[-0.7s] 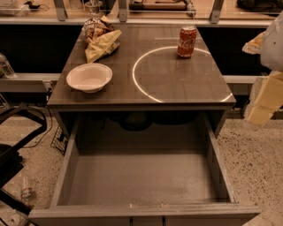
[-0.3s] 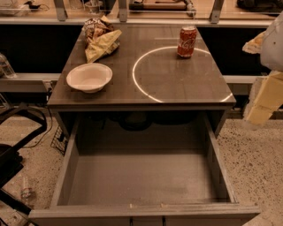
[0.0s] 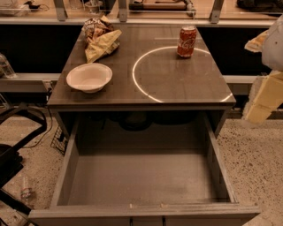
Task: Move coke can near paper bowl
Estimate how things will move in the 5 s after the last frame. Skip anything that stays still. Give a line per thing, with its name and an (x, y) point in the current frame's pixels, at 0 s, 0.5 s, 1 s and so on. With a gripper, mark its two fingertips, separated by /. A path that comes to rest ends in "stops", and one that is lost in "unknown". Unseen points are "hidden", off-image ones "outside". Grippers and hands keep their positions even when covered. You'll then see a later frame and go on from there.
robot gripper: (249, 124)/(246, 47) (247, 135)/(257, 64) (244, 130)/(269, 70) (243, 108)/(281, 61) (241, 89)/(281, 49) (235, 81)/(281, 43) (218, 68)/(263, 35) (200, 54)/(237, 29) (185, 51)/(218, 31) (174, 50)/(204, 34) (171, 46)/(191, 34)

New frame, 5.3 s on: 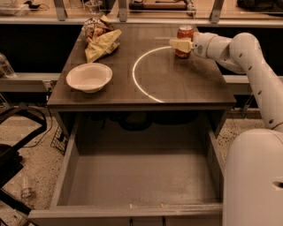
red coke can: (184, 42) (182, 42) (181, 42) (185, 31) (192, 28) (188, 35) (170, 48) (151, 61) (138, 72) (137, 72) (135, 72)
robot gripper: (171, 43)/(182, 34) (170, 42)/(179, 34) (170, 42)/(178, 34) (174, 31)/(182, 22) (179, 28)/(188, 18) (175, 36)/(185, 25) (157, 49)/(167, 38) (138, 62)/(149, 50) (125, 71)/(136, 60) (124, 71)/(135, 60) (122, 71)/(133, 60)

